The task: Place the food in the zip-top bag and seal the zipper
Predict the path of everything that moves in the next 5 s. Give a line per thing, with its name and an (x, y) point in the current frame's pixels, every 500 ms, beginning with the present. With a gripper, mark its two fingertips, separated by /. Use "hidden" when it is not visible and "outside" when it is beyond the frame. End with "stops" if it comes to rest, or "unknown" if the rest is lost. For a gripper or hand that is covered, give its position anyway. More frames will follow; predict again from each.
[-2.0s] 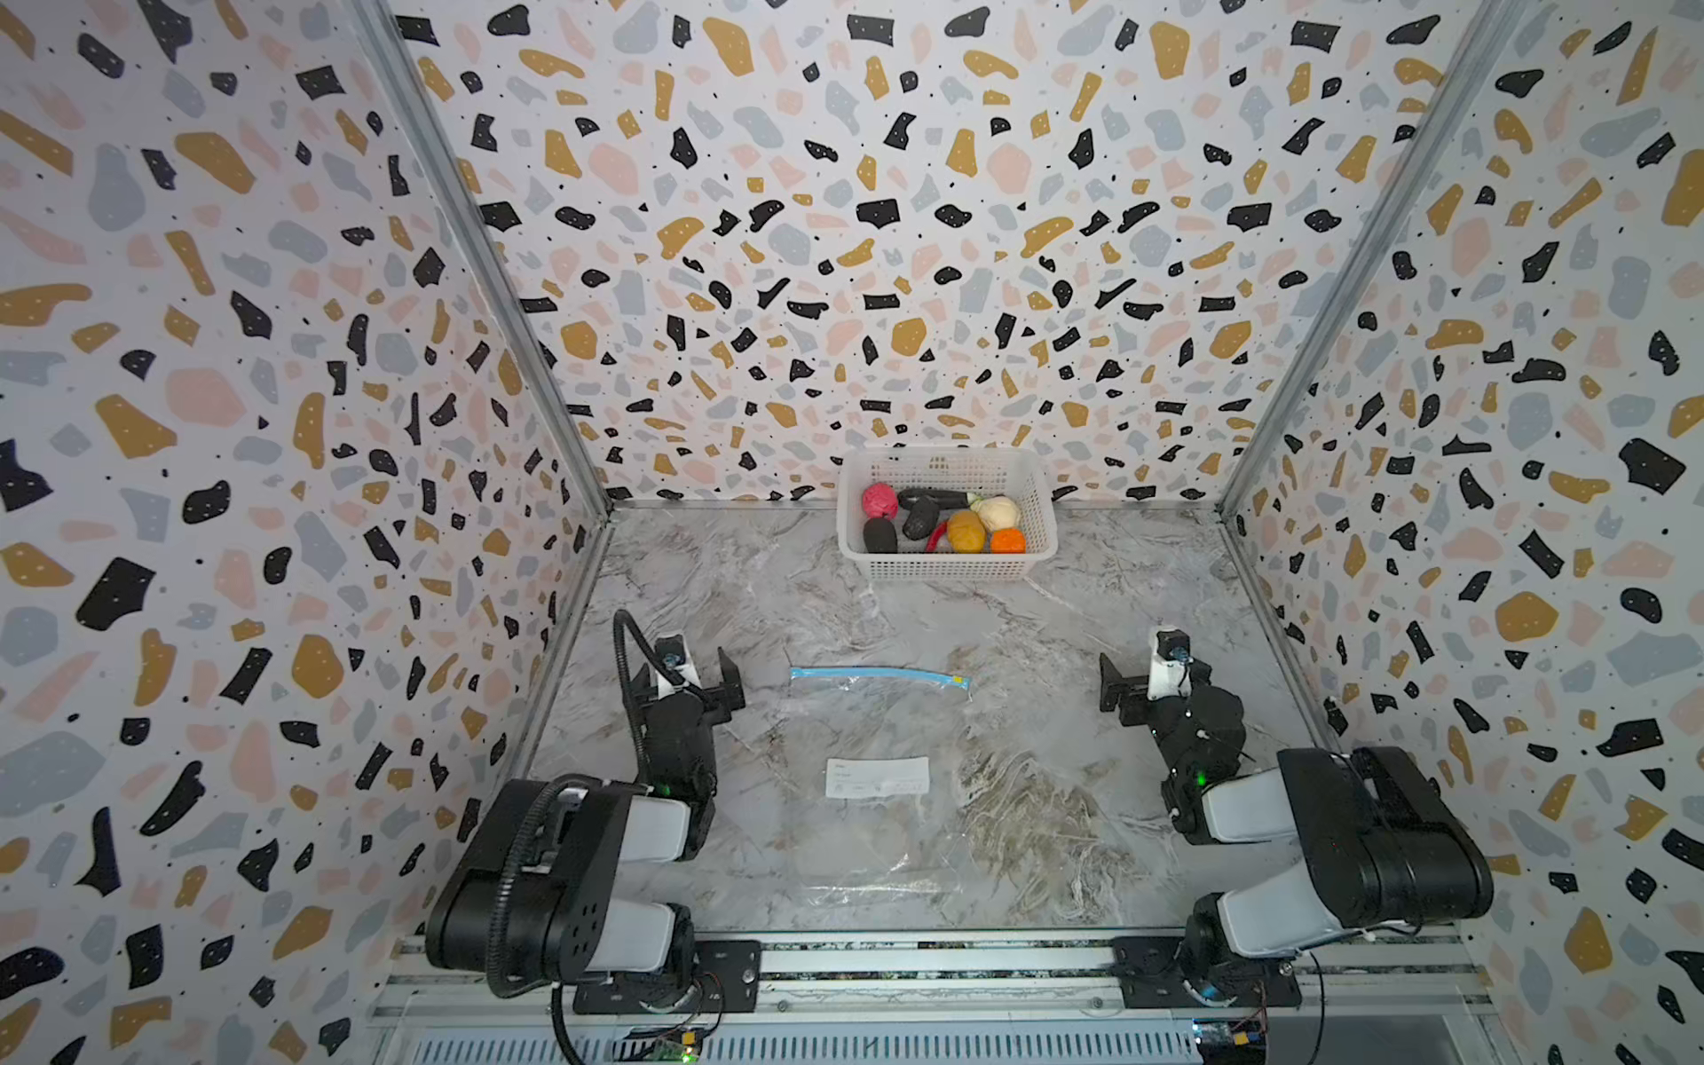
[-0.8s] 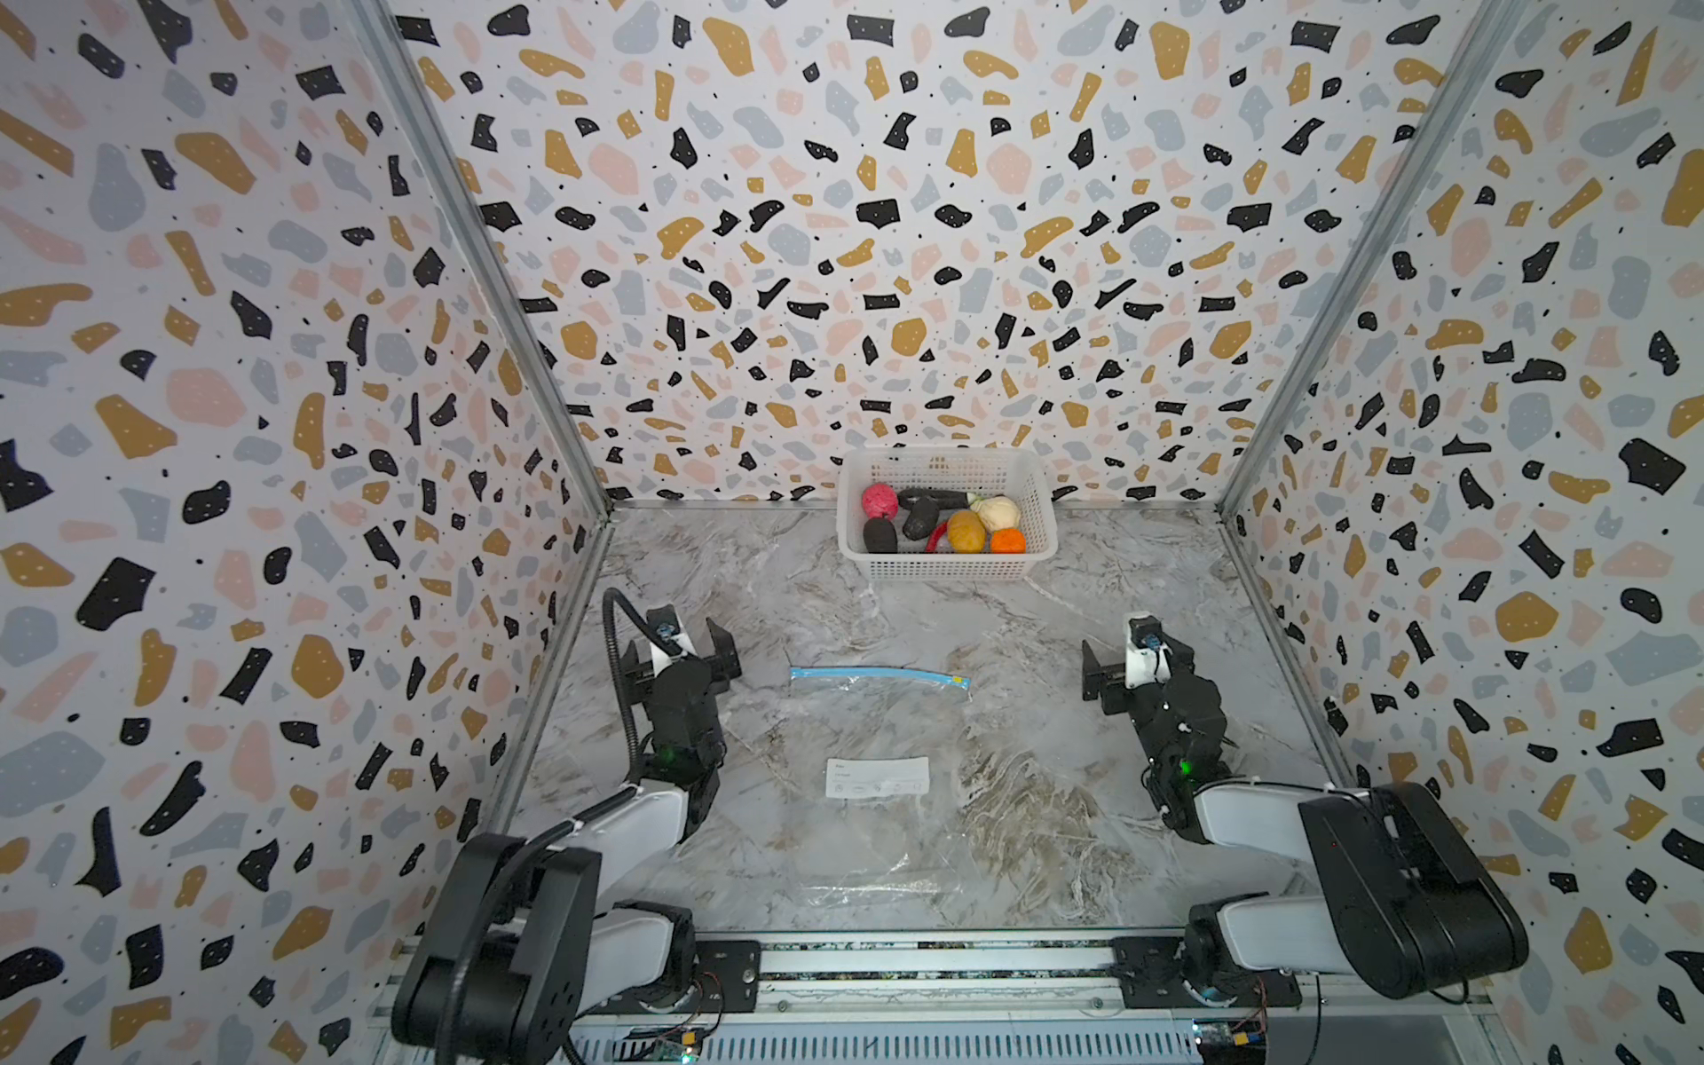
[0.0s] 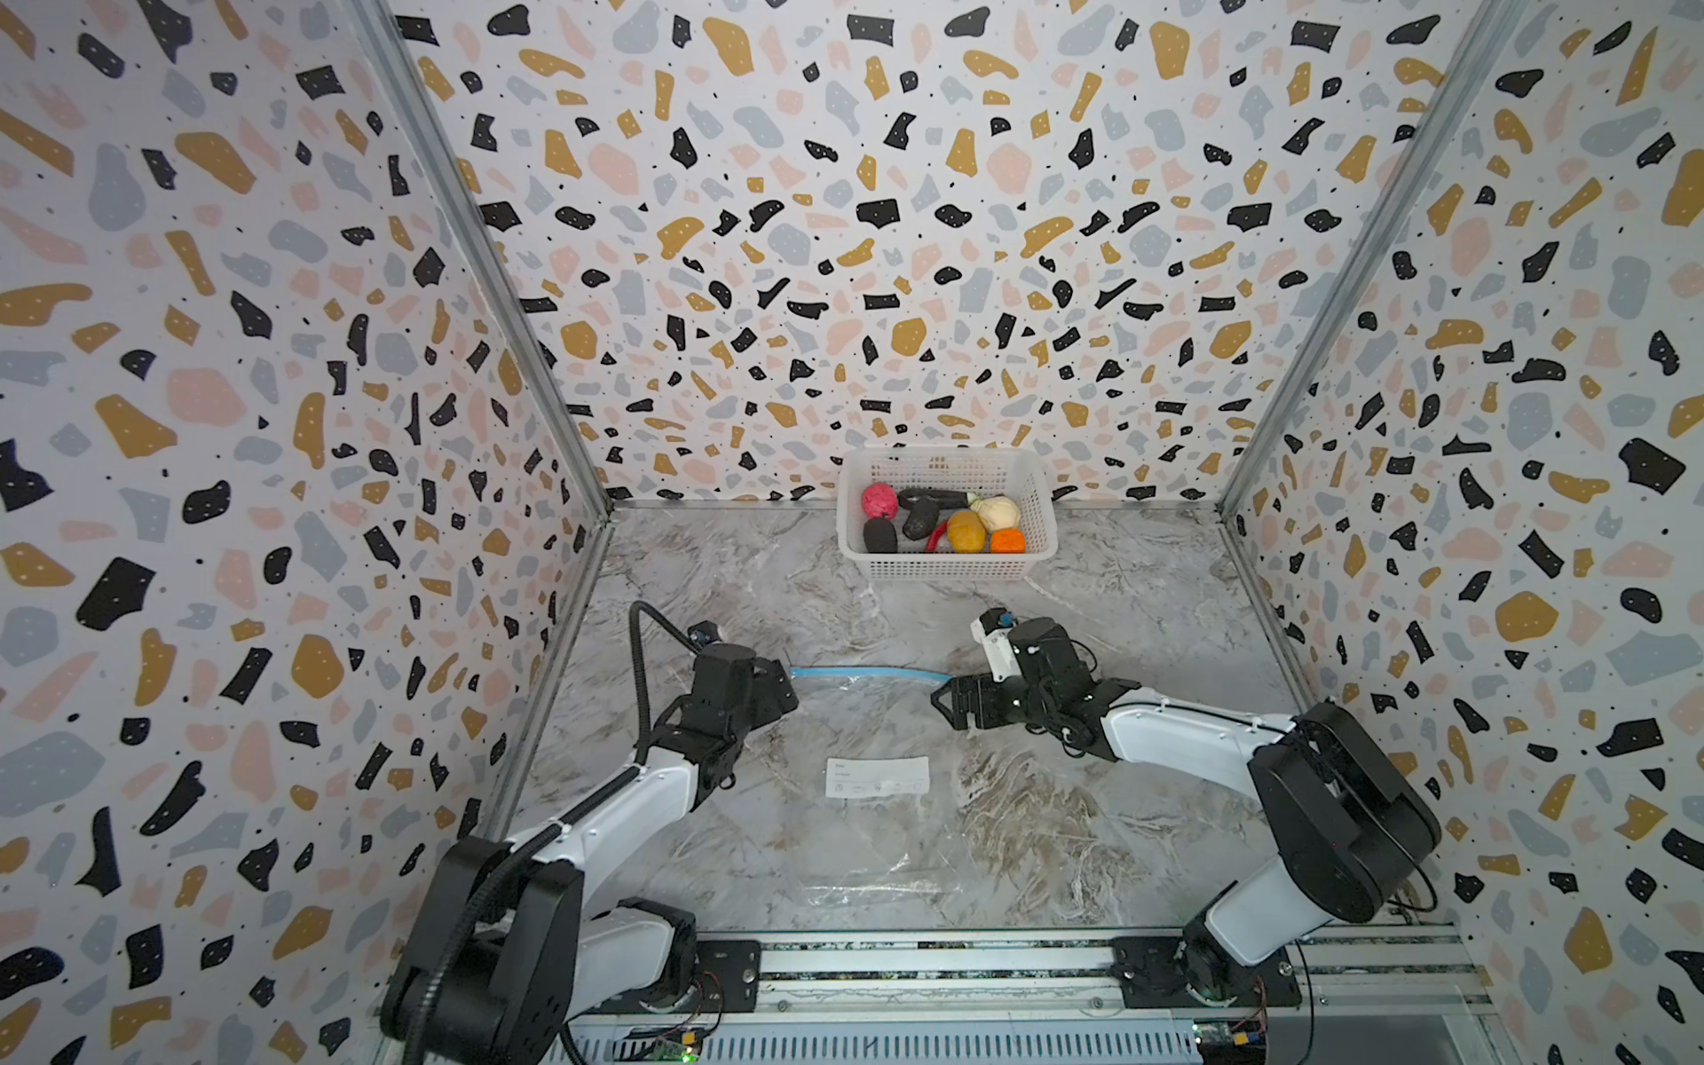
clear zip-top bag with blue zipper: (876, 783) (876, 783) (868, 778) (858, 771) (847, 776) (836, 782) stops
white plastic food basket: (945, 517) (945, 517) (945, 517) (945, 517) (945, 517) (945, 517) (945, 517) (945, 517) (945, 517) (954, 519) (991, 535)
yellow-orange mango: (967, 532) (967, 532) (967, 532) (967, 532) (967, 532) (967, 532) (967, 532) (967, 532) (967, 532) (974, 536) (1008, 556)
cream round vegetable: (996, 514) (996, 514) (996, 514) (996, 514) (996, 514) (996, 514) (996, 514) (996, 514) (996, 514) (1004, 517) (1041, 536)
pink-red round fruit: (879, 501) (879, 501) (879, 501) (879, 501) (879, 501) (879, 501) (879, 501) (879, 501) (879, 501) (887, 503) (922, 522)
robot's left gripper: (719, 698)/(779, 673) (776, 711)/(830, 697) (816, 677)/(863, 663) (806, 651)/(858, 638) (799, 717)/(854, 705) (795, 743)/(849, 728) (787, 734)/(842, 720) (805, 605)/(858, 587) (827, 500)/(875, 478) (845, 523)/(886, 504) (910, 553)/(949, 541)
robot's right gripper: (932, 699)/(980, 691) (918, 750)/(964, 750) (888, 776)/(931, 767) (926, 751)/(969, 741) (930, 679)/(967, 671) (907, 729)/(940, 715) (904, 755)/(936, 741) (982, 630)/(1025, 633) (1022, 522)/(1067, 537) (1030, 528)/(1065, 538) (1077, 563)/(1116, 571)

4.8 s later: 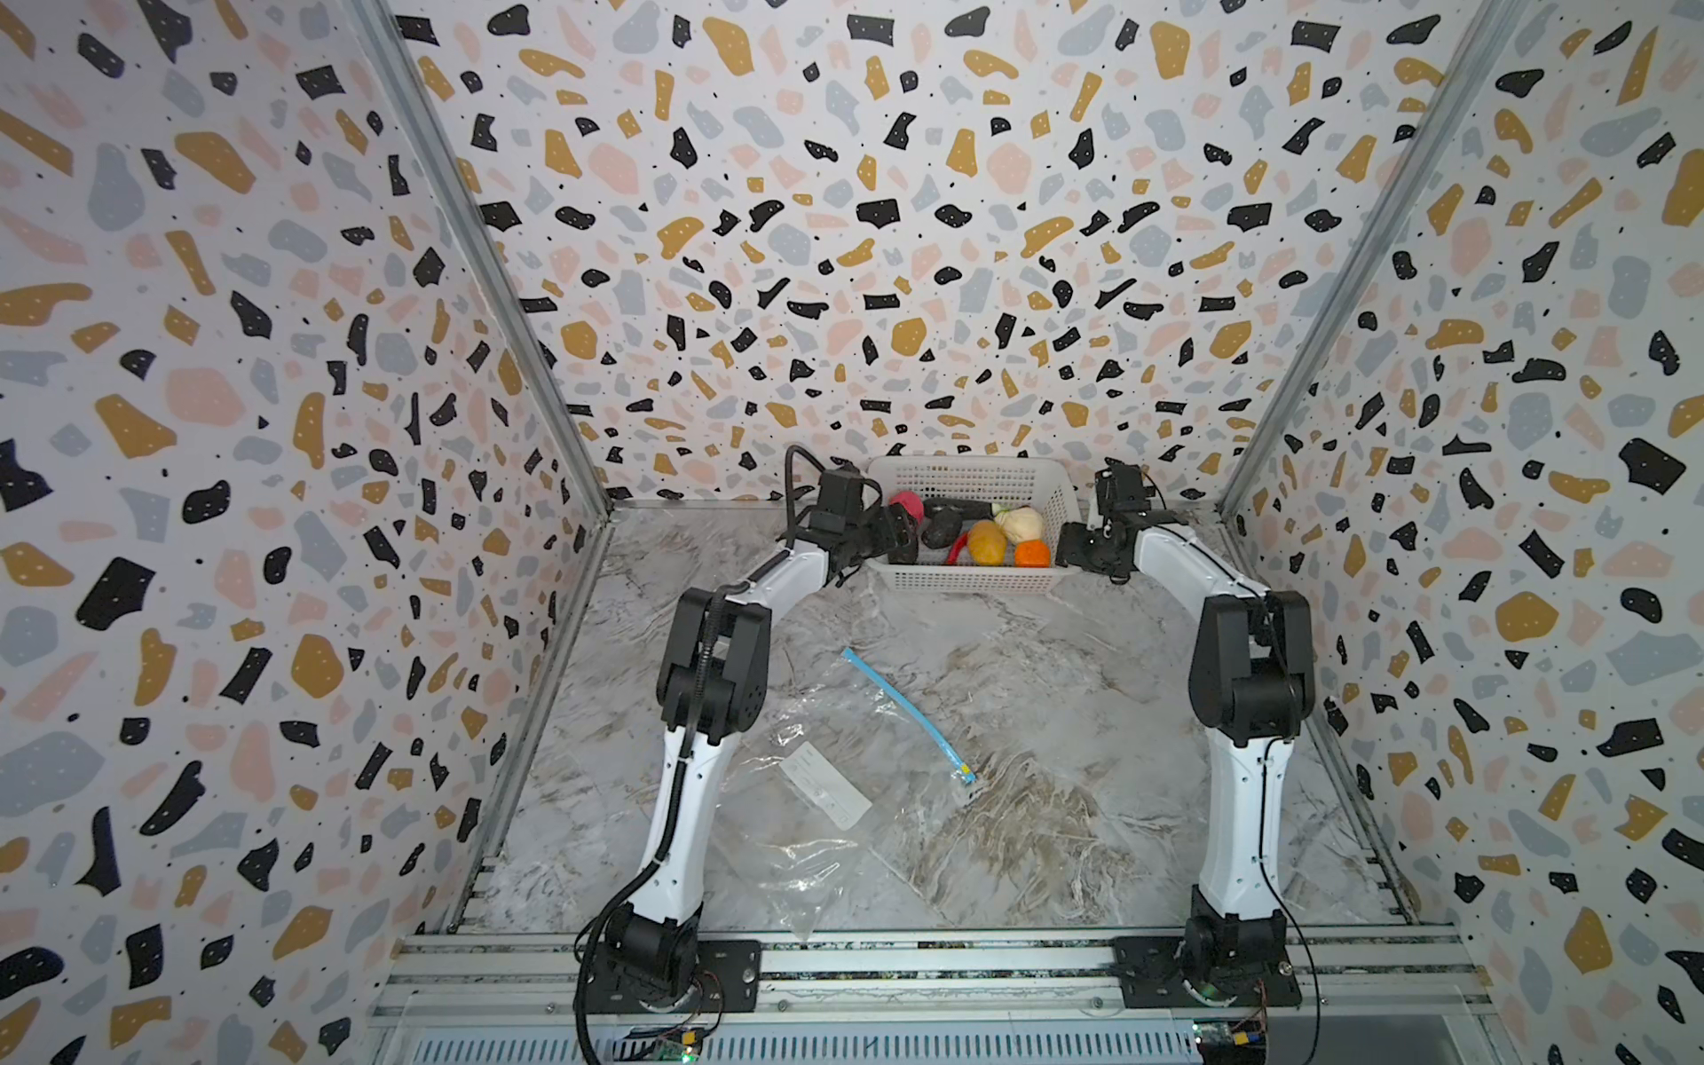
white plastic food basket: (972, 525) (1030, 556) (1006, 578) (996, 593) (1020, 588) stops
yellow-orange mango: (988, 543) (1049, 580) (1023, 603) (1006, 620) (1023, 618) (1042, 614) stops
cream round vegetable: (1020, 525) (1084, 559) (1061, 585) (1047, 604) (1065, 599) (1081, 593) stops
pink-red round fruit: (905, 509) (956, 548) (931, 564) (921, 572) (945, 562) stops
robot's left gripper: (883, 539)/(922, 524) (941, 585)/(982, 578) (938, 605)/(982, 601) (863, 632)/(914, 628) (931, 650)/(979, 653) (945, 662)/(1000, 670) (885, 698)/(943, 706) (786, 762)/(841, 749) (760, 760)/(813, 742) stops
robot's right gripper: (1056, 551)/(1094, 560) (1109, 594)/(1150, 604) (1117, 631)/(1161, 642) (1058, 645)/(1100, 647) (1098, 642)/(1143, 653) (1107, 611)/(1160, 625) (1017, 675)/(1064, 680) (952, 715)/(985, 701) (919, 740)/(939, 727) (914, 743)/(924, 736) (908, 749)/(909, 748)

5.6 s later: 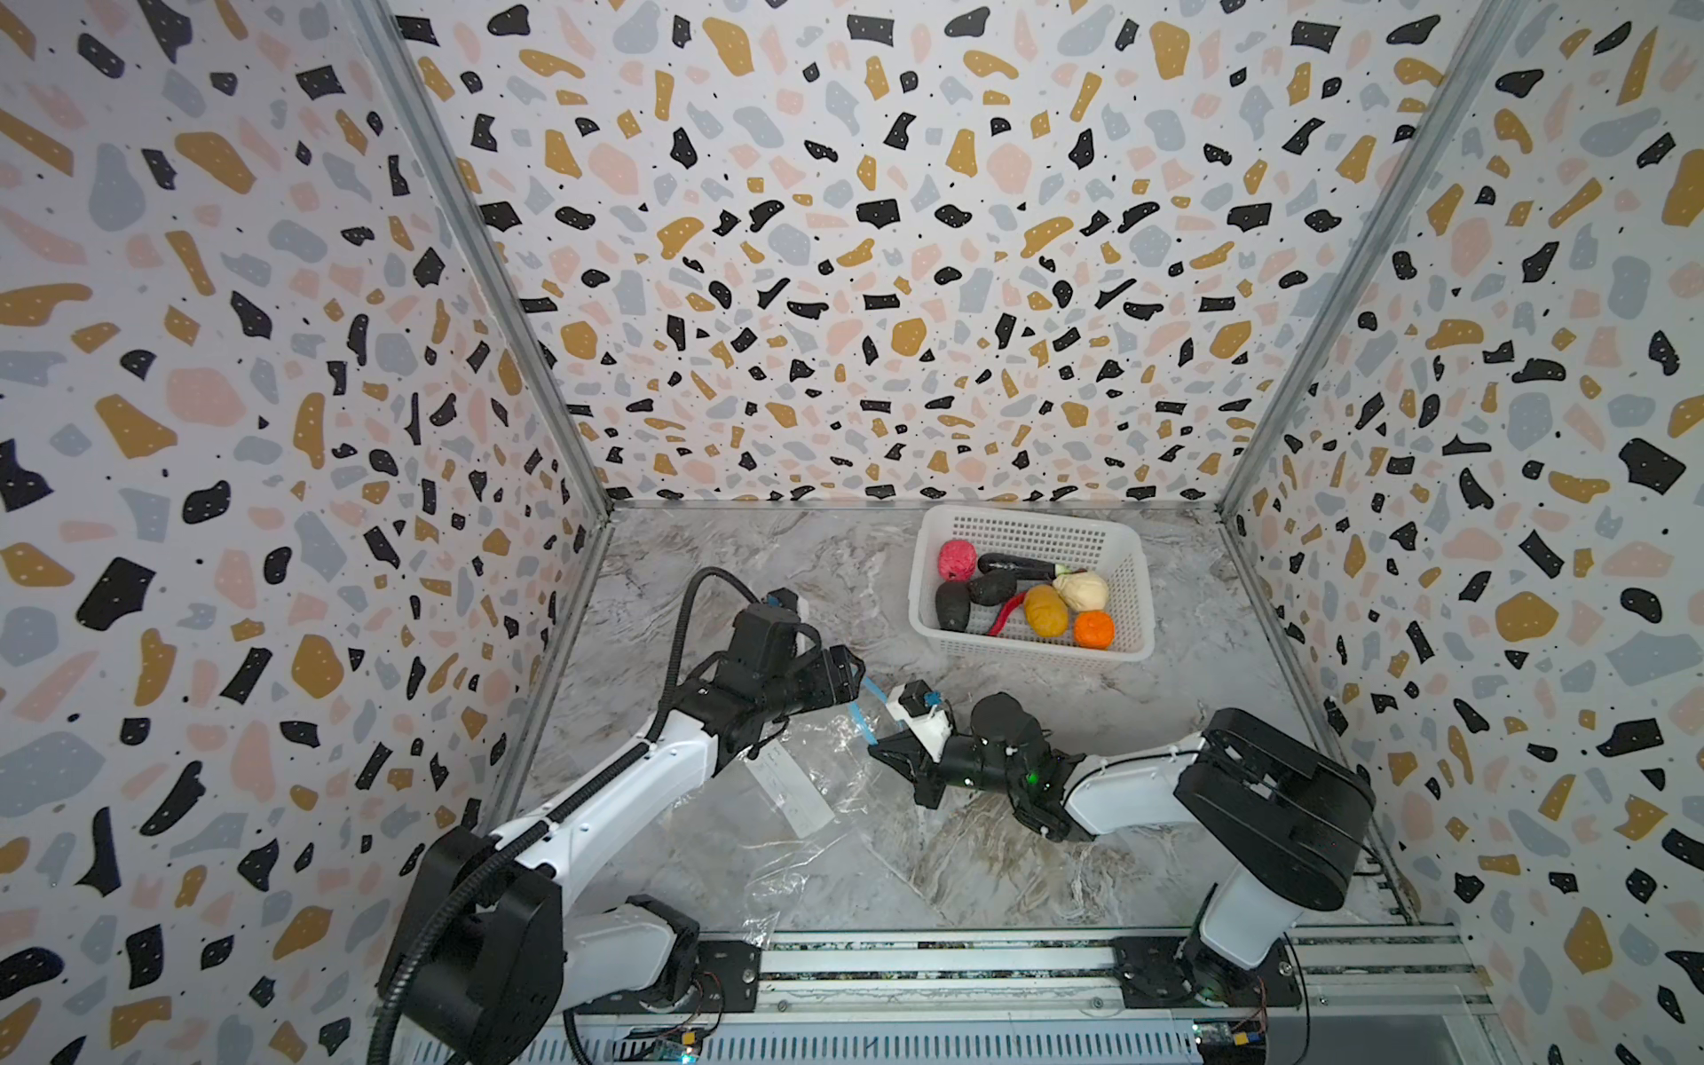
clear zip-top bag with blue zipper: (799, 785) (789, 776) (784, 764) (783, 757) (785, 752) (785, 732) (792, 722) stops
robot's left gripper: (813, 679)/(862, 667) (828, 691)/(865, 688) (844, 697)/(857, 697) (849, 693)/(851, 693) (849, 690)/(850, 690) (852, 673)/(854, 673) (846, 674)/(848, 674) (852, 670)/(853, 670) stops
robot's right gripper: (872, 749)/(872, 748) (864, 739)/(864, 737) (856, 736)/(857, 734) (855, 742)/(867, 727) (874, 669)/(897, 659) (875, 669)/(897, 661) (885, 653)/(912, 644) (966, 598)/(995, 595) (981, 632)/(1011, 627) (986, 647)/(1016, 643) (1002, 645)/(1033, 639)

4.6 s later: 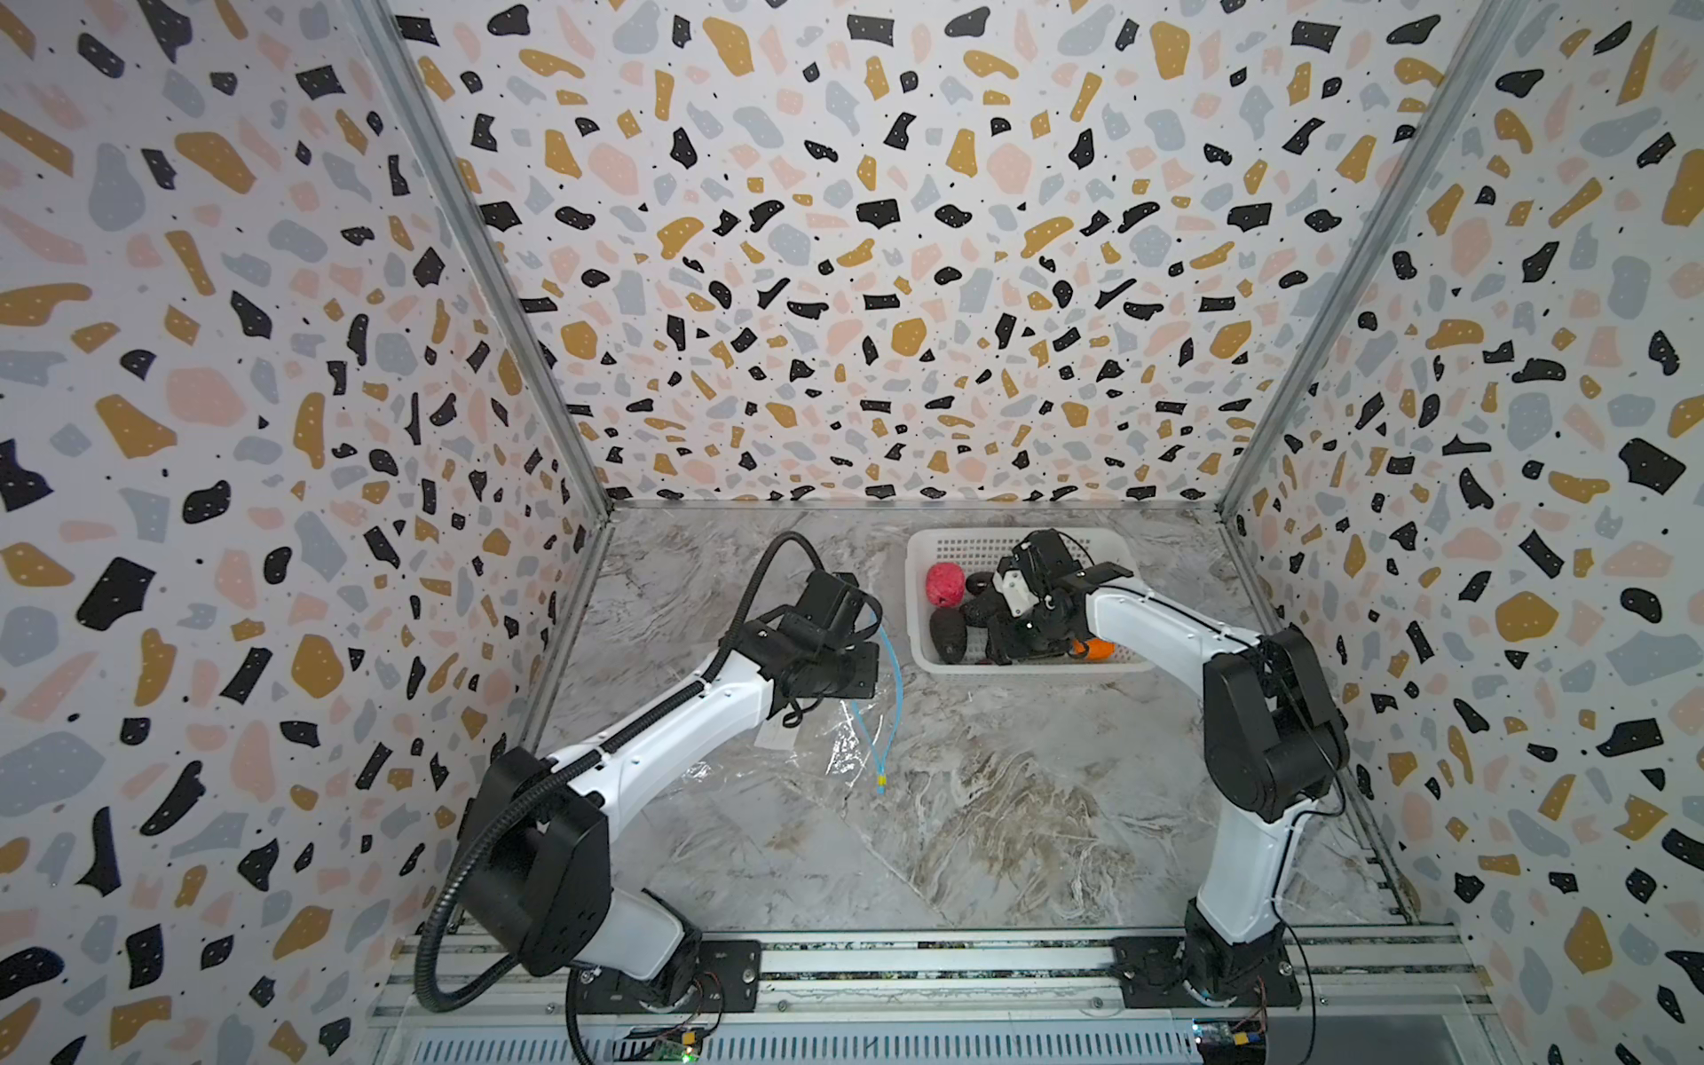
yellow-orange mango: hidden (1046, 634) (1046, 633) (1046, 631) (1043, 624) (1014, 614) (940, 640) (912, 663) (901, 656) (898, 671) (828, 730)
robot's left gripper: (860, 672)/(862, 672) (865, 671)/(867, 672) (871, 675)/(872, 675) (874, 673)/(875, 673) (874, 673)/(875, 673) (877, 671)/(879, 671) (882, 652)/(884, 652) stops
robot's right gripper: (987, 655)/(1017, 651) (1015, 634)/(1047, 628) (1024, 638)/(1061, 629) (1018, 636)/(1059, 626) (1019, 637)/(1053, 629) (1008, 629)/(1038, 627) (922, 657)/(944, 649) (895, 681)/(916, 672) (887, 677)/(906, 669) (876, 683)/(900, 674) (873, 686)/(902, 673)

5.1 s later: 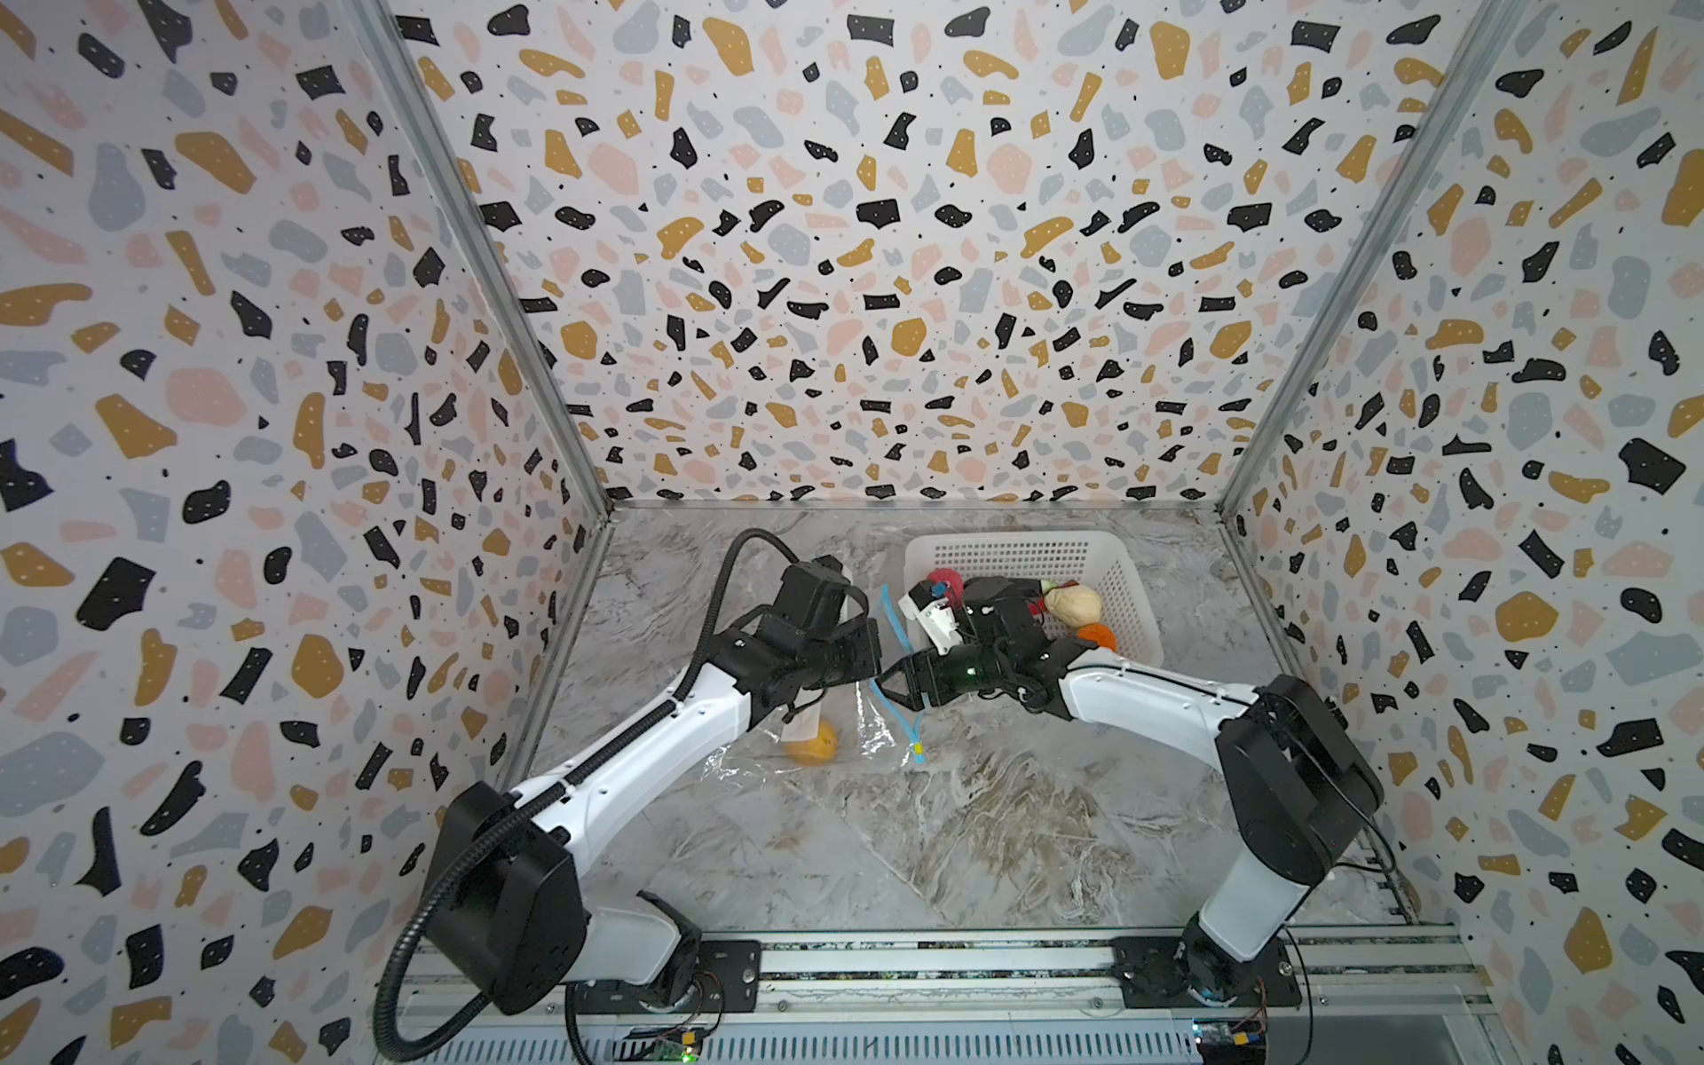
cream round vegetable: (1073, 607) hidden (1076, 604) (1076, 604) (1075, 603) (1069, 596) (1026, 607) (950, 638) (905, 654) (893, 663) (885, 663)
robot's right gripper: (875, 685)/(905, 672) (984, 603)/(1022, 596) (1043, 599)/(1092, 590) (1049, 603)/(1099, 593) (1047, 607)/(1089, 600) (1043, 593)/(1083, 590) (1009, 611)/(1046, 609) (922, 654)/(953, 645) (881, 673)/(905, 664) (871, 680)/(894, 671) (864, 681)/(887, 672)

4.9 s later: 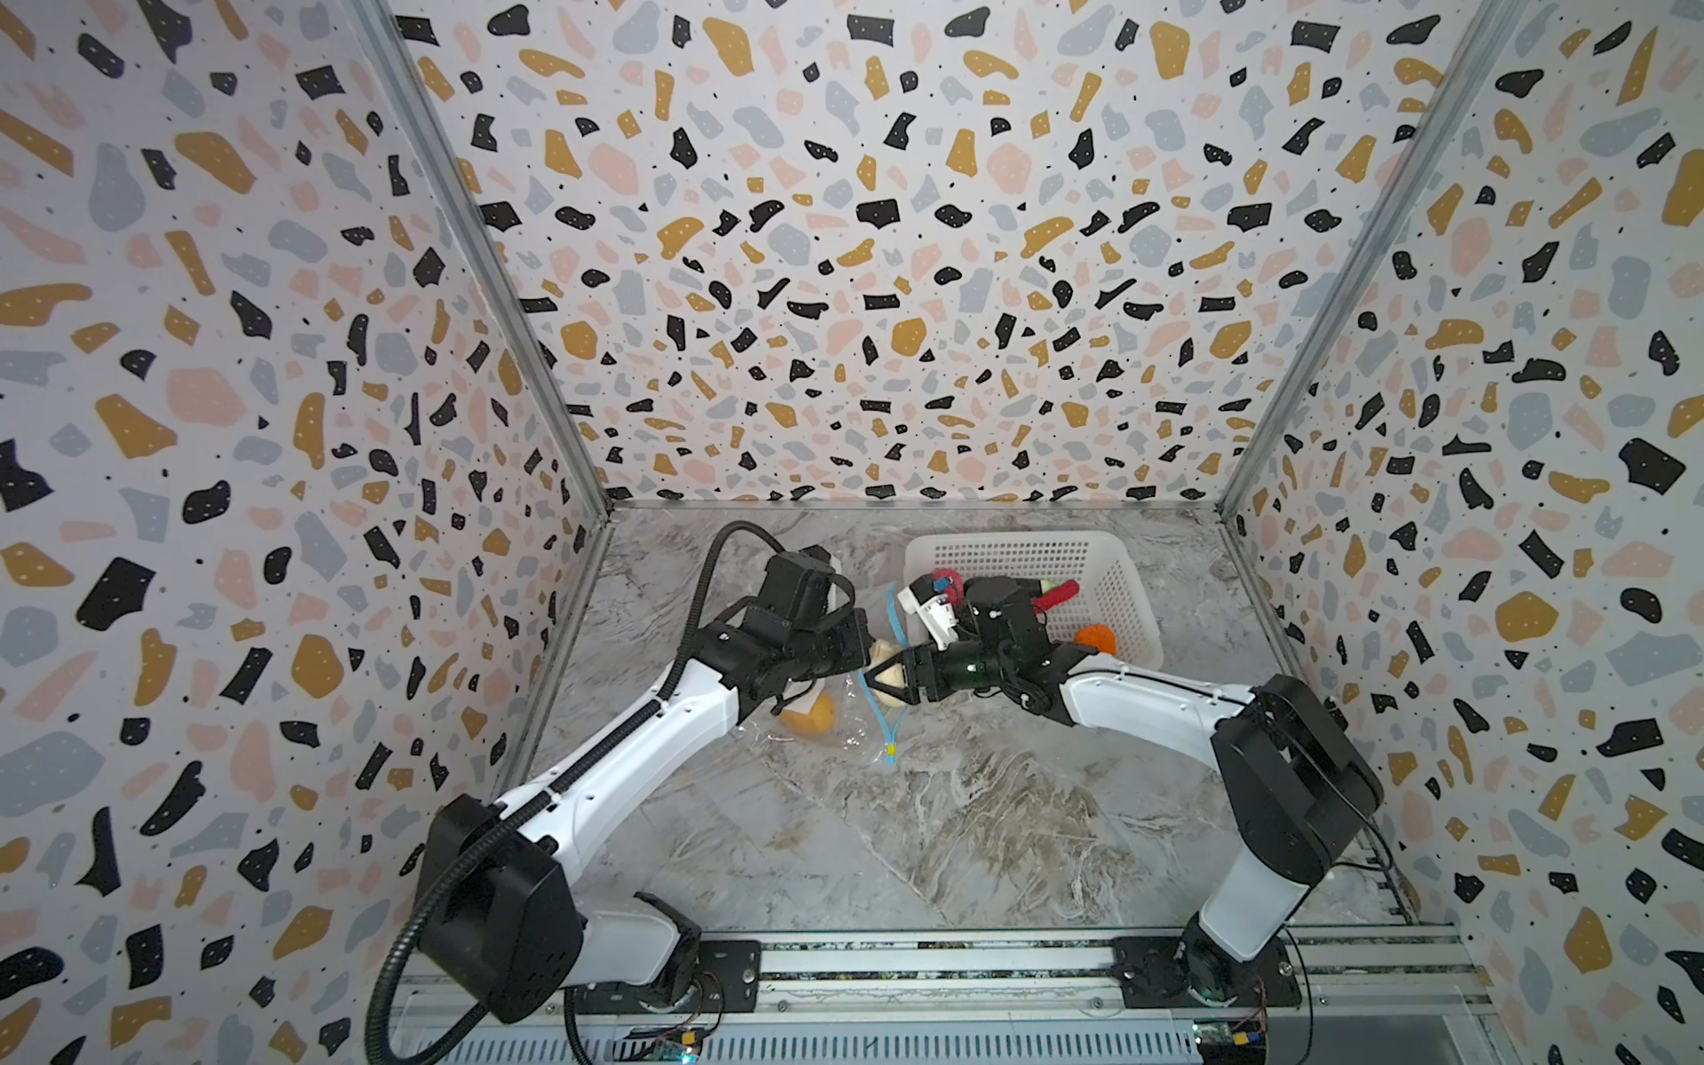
yellow-orange mango: (807, 714) (809, 724) (807, 730) (807, 732) (787, 714) (780, 709) stops
cream round vegetable: (887, 663) (879, 666) (876, 668) (876, 674) (838, 705) (828, 708) stops
robot's right gripper: (865, 680)/(889, 671) (853, 675)/(879, 666) (853, 677)/(880, 668) (858, 682)/(887, 671) (863, 673)/(897, 659) (908, 649)/(942, 639) (944, 579)/(979, 574) (928, 578)/(963, 574) (924, 586)/(958, 581) (935, 581)/(965, 579) (932, 610)/(956, 607)

